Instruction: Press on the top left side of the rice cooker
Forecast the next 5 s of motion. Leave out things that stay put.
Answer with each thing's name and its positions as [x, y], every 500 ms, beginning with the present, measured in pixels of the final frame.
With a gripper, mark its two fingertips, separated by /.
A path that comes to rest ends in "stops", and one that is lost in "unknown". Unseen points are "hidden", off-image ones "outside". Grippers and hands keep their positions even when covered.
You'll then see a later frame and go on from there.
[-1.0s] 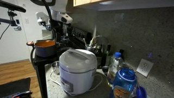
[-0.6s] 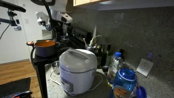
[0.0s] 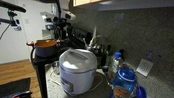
gripper: [62, 44]/[58, 39] [67, 45]/[62, 40] [69, 45]/[66, 42] [68, 45]/[68, 45] [69, 46]/[69, 46] [70, 47]/[70, 47] [70, 48]/[70, 48] stops

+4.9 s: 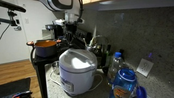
gripper: [70, 48]/[70, 48] [70, 48]/[70, 48] [70, 48]/[70, 48] [70, 49]/[70, 49] [70, 49]/[70, 49] [70, 49]/[70, 49] [70, 48]/[70, 48] [70, 48]/[70, 48] [70, 48]/[70, 48] [69, 46]/[69, 46] [70, 43]/[69, 43]

